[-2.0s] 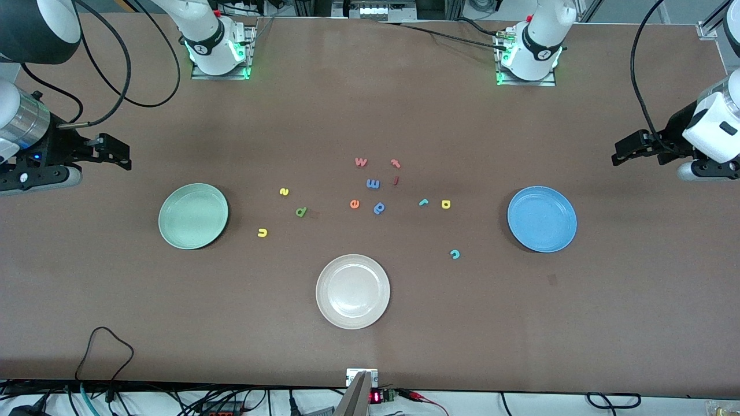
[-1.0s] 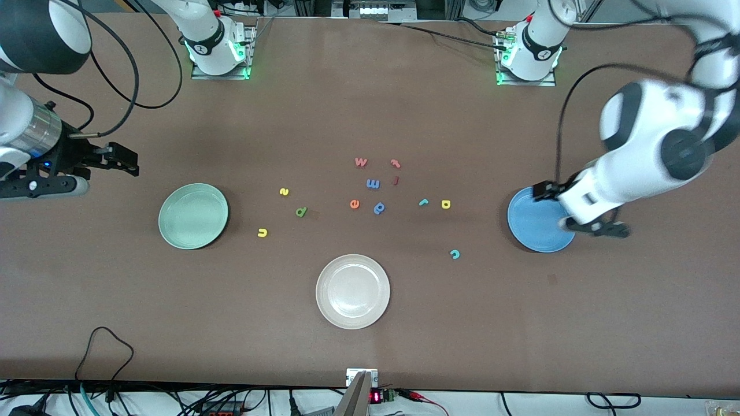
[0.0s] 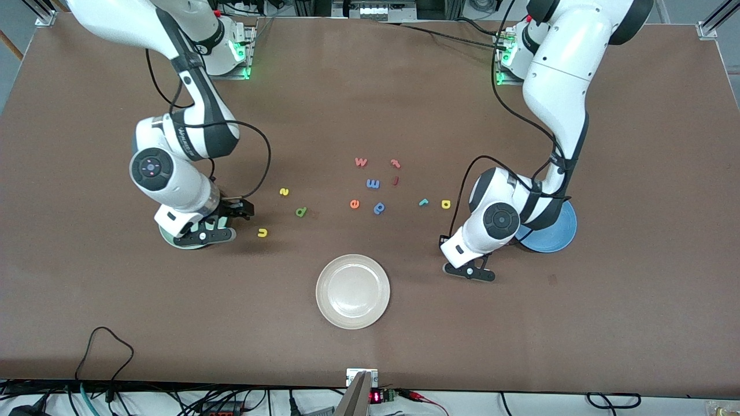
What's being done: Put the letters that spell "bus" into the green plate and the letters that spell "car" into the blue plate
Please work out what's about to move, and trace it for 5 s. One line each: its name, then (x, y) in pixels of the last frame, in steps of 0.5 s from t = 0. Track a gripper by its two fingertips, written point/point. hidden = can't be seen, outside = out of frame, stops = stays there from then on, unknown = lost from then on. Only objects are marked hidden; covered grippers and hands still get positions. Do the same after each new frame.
yellow letter u: (262, 232) (262, 232) (262, 232) (262, 232) (262, 232) (262, 232) (262, 232) (262, 232) (232, 232) (196, 212) (198, 216)
robot's left gripper: (447, 249)/(466, 253) (450, 252)/(462, 255) (457, 255)/(466, 257) (532, 229)/(542, 230) (532, 218)/(540, 219) (524, 215)/(550, 220) (462, 208)/(481, 213) (436, 205)/(453, 208) (441, 205)/(456, 208) stops
robot's right gripper: (212, 221)/(246, 217) (239, 230)/(269, 227) (255, 227)/(277, 227) (254, 228)/(272, 228) (254, 230)/(271, 230) (255, 232)/(271, 232) (256, 233)/(270, 233) (258, 234)/(267, 233) (230, 232)/(239, 232) (183, 218)/(192, 217) (184, 216)/(206, 213)

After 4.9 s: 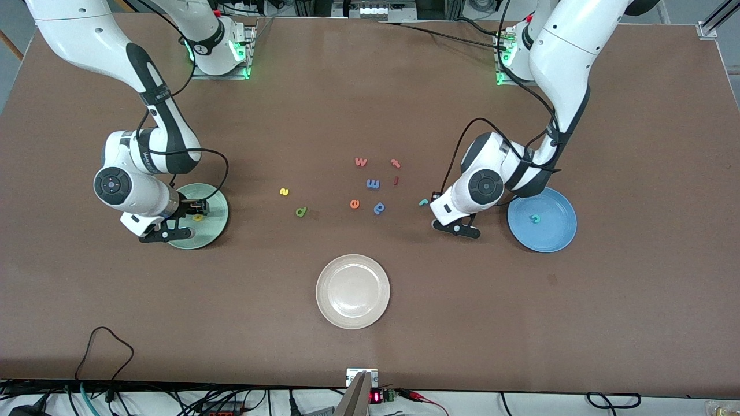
yellow letter s: (284, 192) (284, 192) (284, 192) hidden hidden (284, 192) (284, 192) (281, 193) (247, 205) (206, 214) (207, 218)
robot's left gripper: (443, 204)/(453, 206) (453, 207)/(461, 209) (529, 225)/(538, 225) (547, 221)/(556, 221) (540, 224)/(561, 224) (487, 215)/(508, 219) (429, 190)/(447, 195) (423, 196)/(439, 202) (418, 199)/(433, 205) stops
robot's right gripper: (185, 215)/(204, 213) (212, 207)/(242, 203) (254, 196)/(275, 195) (273, 195)/(289, 196) (275, 194)/(291, 195) (276, 190)/(292, 191) (277, 190)/(291, 191) (279, 192)/(288, 192) (241, 205)/(250, 205) (199, 213)/(208, 212) (188, 216)/(214, 214)

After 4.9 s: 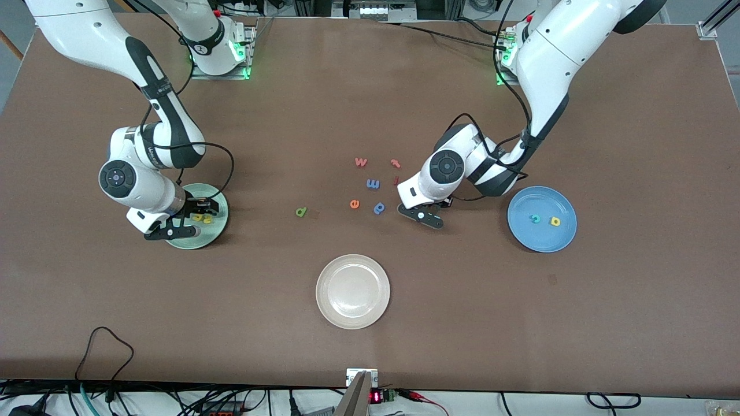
robot's left gripper: (416, 197)/(430, 203) (421, 200)/(430, 203) (427, 204)/(432, 206) (492, 222)/(498, 223) (538, 222)/(545, 223) (544, 214)/(551, 214) (542, 221)/(566, 221) (571, 236)/(610, 236) (597, 242)/(641, 240) (643, 206)/(689, 201) (627, 181)/(671, 179)
robot's right gripper: (189, 216)/(213, 213) (214, 219)/(235, 216) (277, 209)/(291, 208) (289, 209)/(303, 210) (293, 212)/(307, 213) (294, 212)/(308, 213) (296, 213)/(305, 213) (288, 218)/(297, 218) (220, 225)/(229, 224) (190, 218)/(201, 217) (164, 222)/(195, 220)

